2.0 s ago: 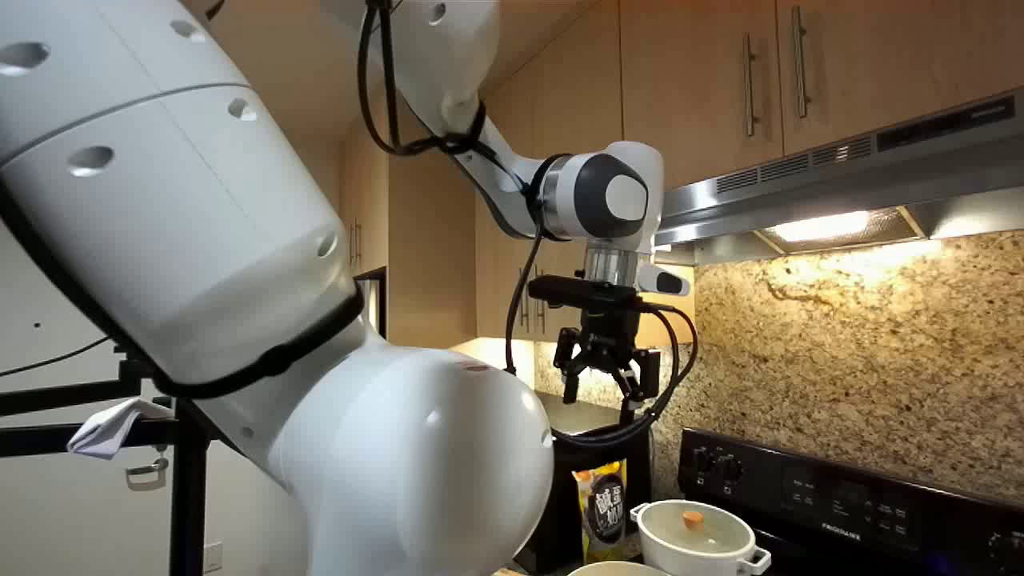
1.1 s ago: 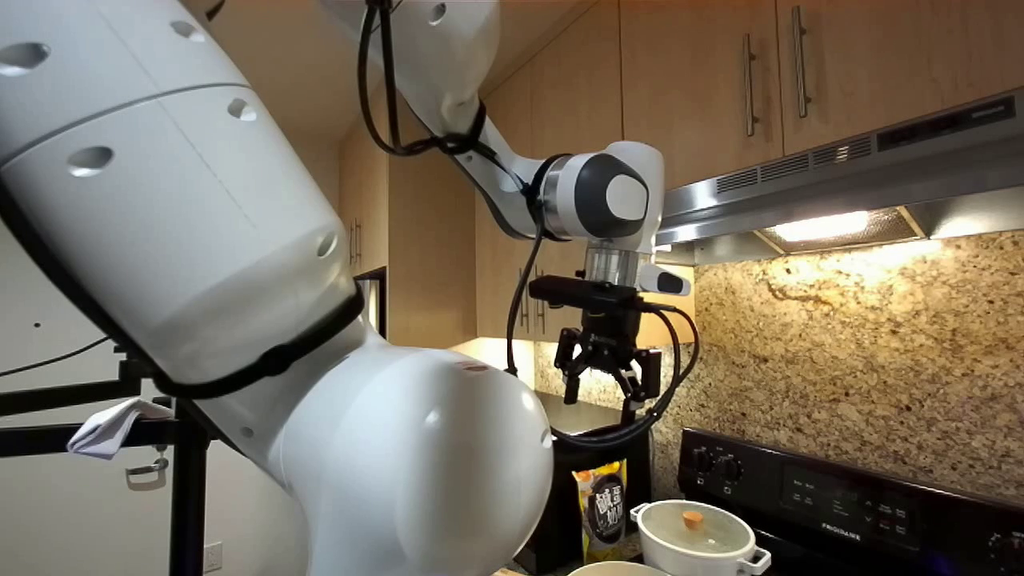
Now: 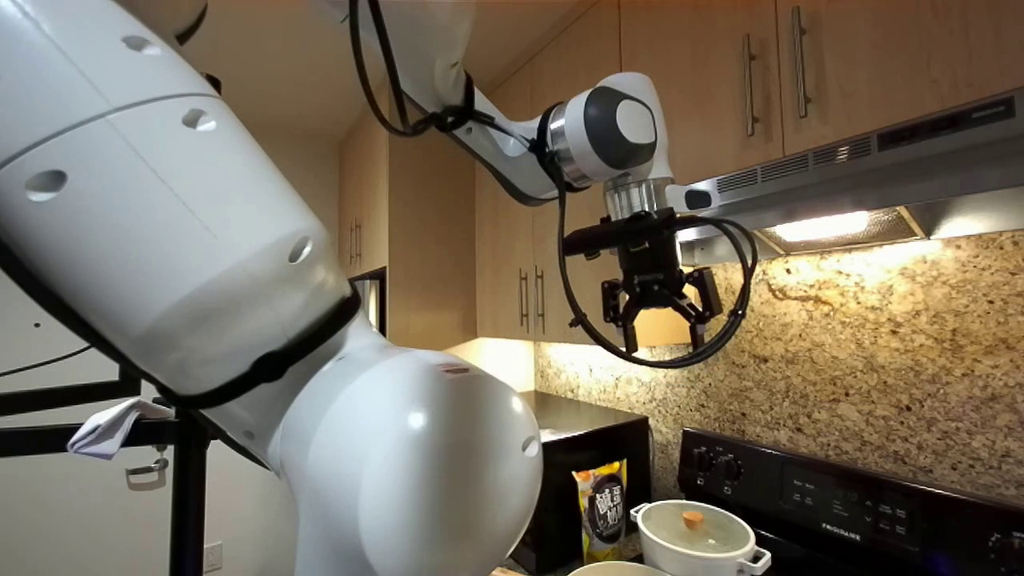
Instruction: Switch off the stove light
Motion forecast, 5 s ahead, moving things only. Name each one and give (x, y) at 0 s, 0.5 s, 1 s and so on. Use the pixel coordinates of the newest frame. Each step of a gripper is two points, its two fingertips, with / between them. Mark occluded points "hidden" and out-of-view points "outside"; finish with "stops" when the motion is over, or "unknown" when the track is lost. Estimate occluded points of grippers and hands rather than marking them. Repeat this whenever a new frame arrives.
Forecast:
gripper: (697, 355)/(636, 354) (721, 303)/(663, 310) (728, 264)/(673, 275) (739, 230)/(687, 245) (754, 205)/(703, 222) (754, 205)/(703, 222) (761, 194)/(709, 213) (804, 138)/(750, 167) (823, 113)/(768, 144) (833, 104)/(775, 130) (872, 108)/(808, 131)

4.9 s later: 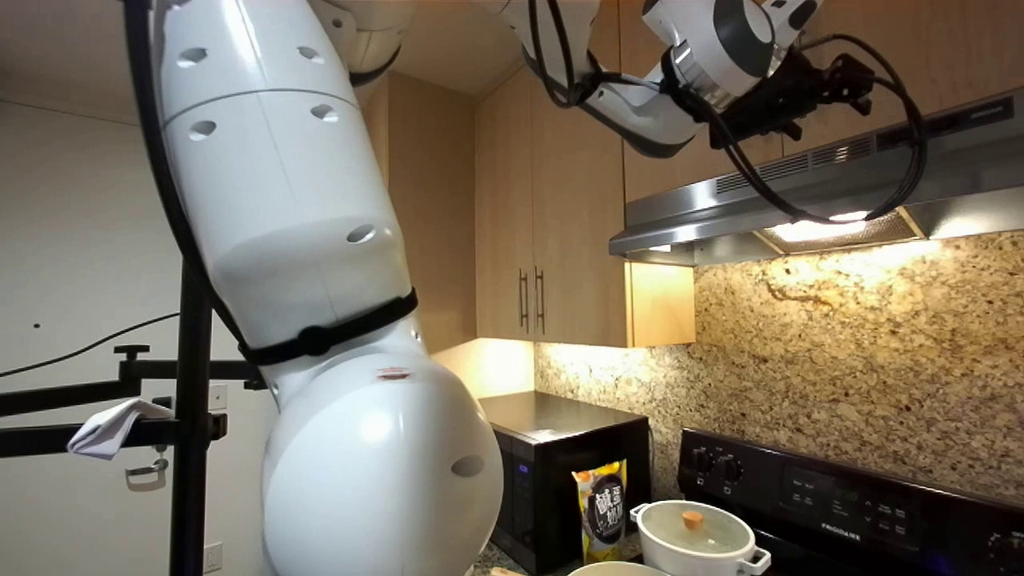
gripper: (864, 110)/(802, 134) (871, 109)/(807, 132) (892, 115)/(826, 137) (893, 125)/(829, 138) (918, 119)/(851, 132) (917, 124)/(850, 135) (918, 132)/(851, 140) (936, 122)/(866, 133) (953, 116)/(880, 128) (934, 112)/(863, 125) (927, 114)/(858, 127)

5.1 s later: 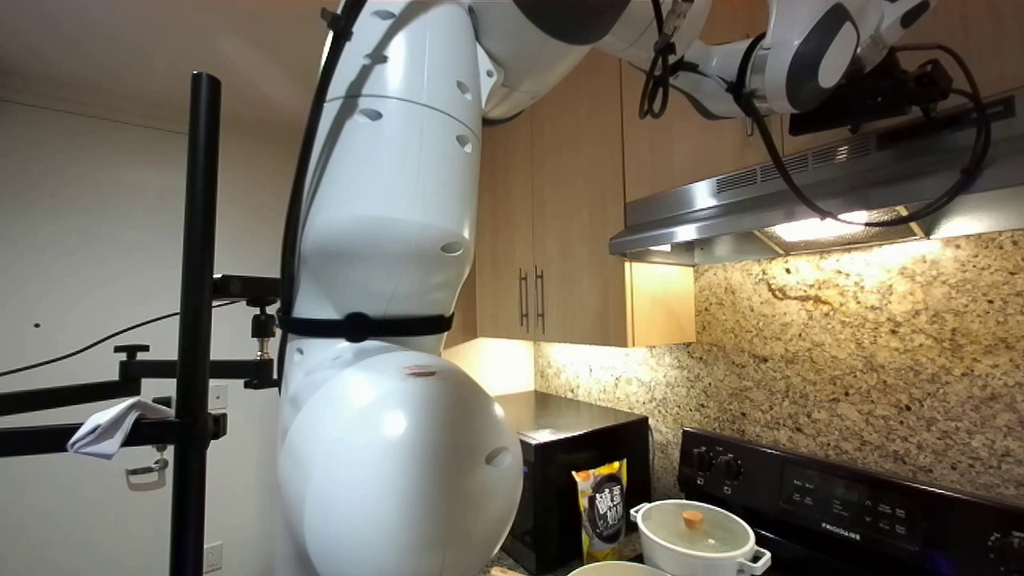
gripper: (929, 116)/(859, 128) (932, 122)/(862, 134) (938, 121)/(867, 133) (948, 122)/(875, 135) (969, 138)/(893, 150) (962, 139)/(888, 150) (934, 103)/(863, 119) (930, 110)/(860, 125) (935, 123)/(864, 136) (936, 123)/(865, 136) (956, 122)/(882, 136)

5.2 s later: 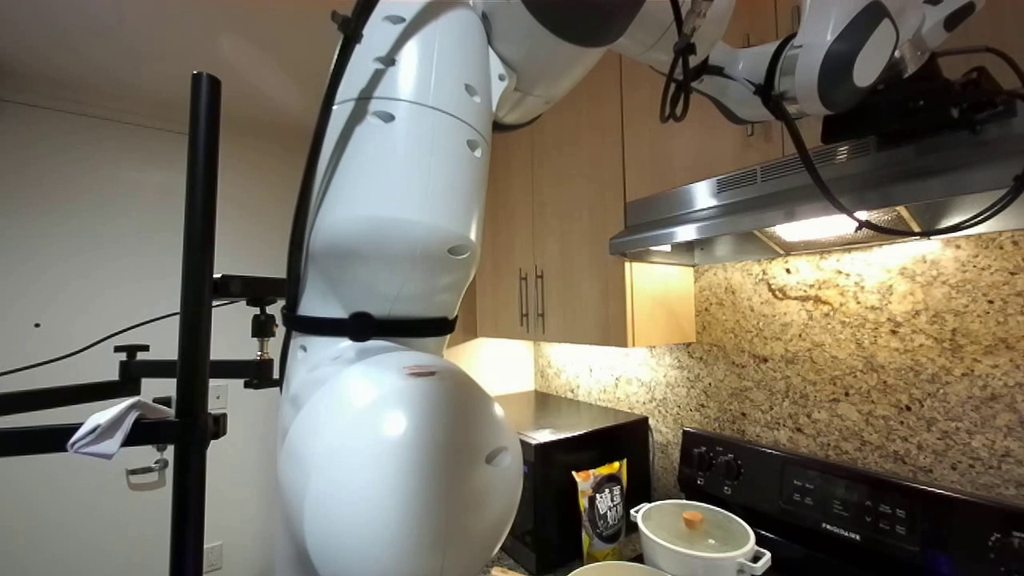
gripper: (973, 129)/(896, 144) (970, 129)/(893, 143) (949, 121)/(875, 135) (892, 118)/(828, 131) (906, 134)/(839, 146) (926, 134)/(856, 147) (938, 130)/(866, 144) (936, 127)/(864, 141) (944, 129)/(871, 144) (941, 127)/(868, 143) (925, 114)/(855, 130)

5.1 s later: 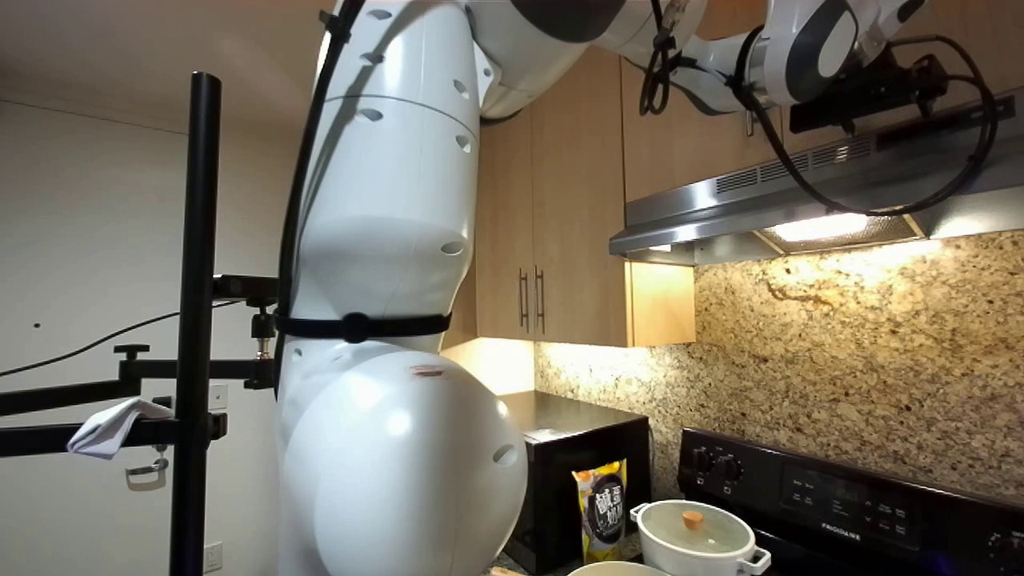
gripper: (925, 114)/(855, 131) (928, 120)/(858, 136) (933, 119)/(862, 136) (933, 119)/(862, 136) (932, 118)/(861, 135) (929, 118)/(858, 135) (931, 132)/(860, 148) (936, 128)/(864, 144) (941, 127)/(868, 144) (940, 127)/(868, 145) (955, 126)/(880, 145)

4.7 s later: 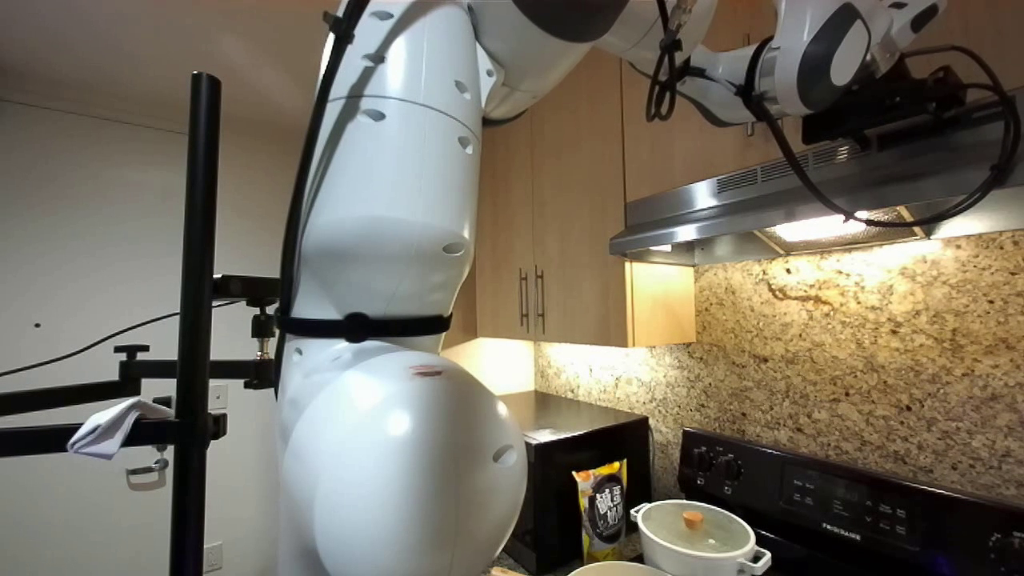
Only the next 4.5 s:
gripper: (942, 127)/(869, 145) (969, 125)/(893, 145) (961, 120)/(886, 141) (955, 76)/(880, 105) (925, 75)/(855, 107) (853, 108)/(791, 135) (820, 133)/(759, 158) (821, 180)/(758, 198) (820, 180)/(758, 199) (803, 270)/(743, 275)

